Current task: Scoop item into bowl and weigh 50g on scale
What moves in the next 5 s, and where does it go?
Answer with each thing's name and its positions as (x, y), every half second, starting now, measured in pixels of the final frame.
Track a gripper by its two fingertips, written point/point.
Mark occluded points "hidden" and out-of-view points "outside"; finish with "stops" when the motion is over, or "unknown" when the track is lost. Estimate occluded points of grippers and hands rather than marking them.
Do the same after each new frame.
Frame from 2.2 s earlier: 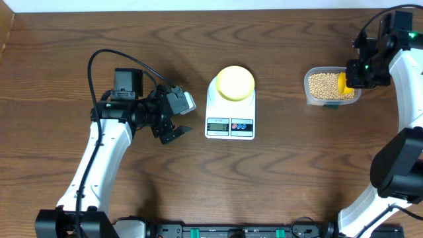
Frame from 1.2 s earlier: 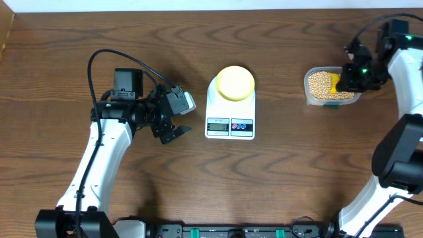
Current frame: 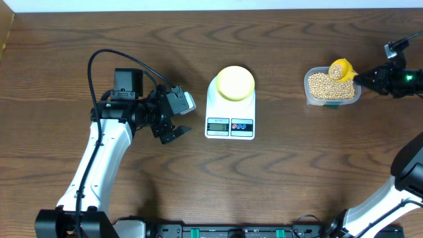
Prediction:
yellow scoop: (344, 71) (328, 63) (285, 69) (252, 79) (237, 82) (232, 77) hidden hidden (334, 67) (338, 81) (331, 83)
robot's right gripper: (355, 79)/(355, 79) (338, 72)/(338, 72) (297, 75)/(297, 75) (260, 82)/(260, 82) (244, 86)/(244, 86) (241, 84)/(241, 84) (241, 80)/(241, 80) (294, 66)/(294, 66) (341, 72)/(341, 72) (338, 85)/(338, 85) (330, 86)/(330, 86)

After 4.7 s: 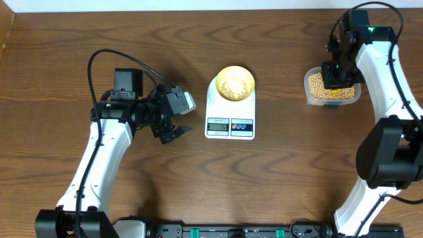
yellow scoop: (335, 83) (330, 84) (335, 85) (336, 83) (334, 79) (331, 72) (295, 70) (262, 72) (246, 71) (236, 72) hidden
robot's right gripper: (332, 86)/(332, 86) (333, 88)/(333, 88) (341, 95)/(341, 95) (343, 94)/(343, 94) (343, 91)/(343, 91) (339, 86)/(339, 86) (306, 82)/(306, 82) (273, 81)/(273, 81) (251, 83)/(251, 83) (246, 84)/(246, 84) (245, 83)/(245, 83)

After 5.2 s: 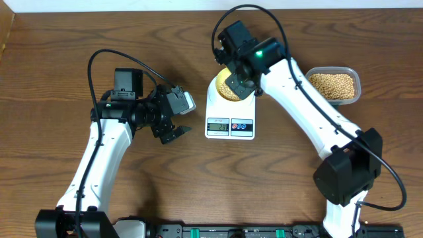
yellow scoop: hidden hidden (339, 63) hidden hidden hidden hidden hidden hidden hidden (333, 84)
robot's right gripper: (244, 82)/(244, 82) (297, 67)/(297, 67) (340, 74)/(340, 74) (341, 86)/(341, 86) (348, 93)/(348, 93) (348, 95)/(348, 95) (346, 94)/(346, 94) (341, 97)/(341, 97) (328, 97)/(328, 97) (323, 97)/(323, 97) (341, 96)/(341, 96)

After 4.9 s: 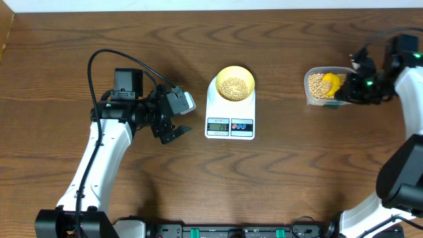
yellow scoop: (332, 85) (340, 81) (329, 71) (278, 62) (245, 76) (245, 72) (243, 69) (241, 69) (242, 68) (249, 62) (279, 59)
robot's right gripper: (338, 96)/(338, 96) (346, 95)/(346, 95) (337, 86)/(337, 86) (287, 77)/(287, 77) (255, 89)/(255, 89) (251, 82)/(251, 82) (248, 82)/(248, 82) (252, 82)/(252, 82) (250, 83)/(250, 83) (248, 79)/(248, 79) (284, 68)/(284, 68)

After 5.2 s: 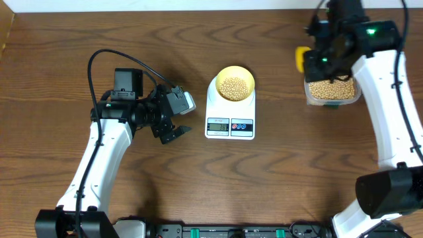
yellow scoop: (305, 59) hidden hidden hidden hidden hidden (337, 86) (338, 84) (331, 83) (329, 82) (327, 76)
robot's right gripper: (310, 74)/(310, 74) (339, 88)/(339, 88) (340, 95)/(340, 95) (332, 99)/(332, 99) (328, 99)/(328, 99) (329, 99)/(329, 99) (336, 98)/(336, 98) (337, 98)/(337, 98) (325, 99)/(325, 99) (332, 99)/(332, 99) (339, 98)/(339, 98)

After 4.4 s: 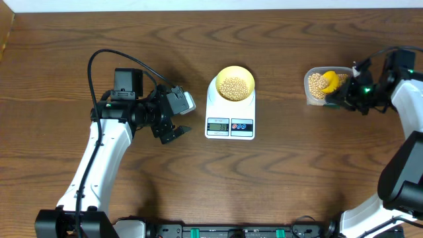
yellow scoop: (330, 83) (328, 77) (325, 72) (292, 69) (259, 66) (242, 67) (235, 70) hidden hidden (271, 54) (333, 49)
robot's right gripper: (328, 98)/(328, 98) (340, 100)/(340, 100) (324, 89)/(324, 89) (289, 78)/(289, 78) (256, 86)/(256, 86) (245, 89)/(245, 89) (243, 87)/(243, 87) (245, 86)/(245, 86) (245, 86)/(245, 86) (275, 68)/(275, 68) (344, 75)/(344, 75)

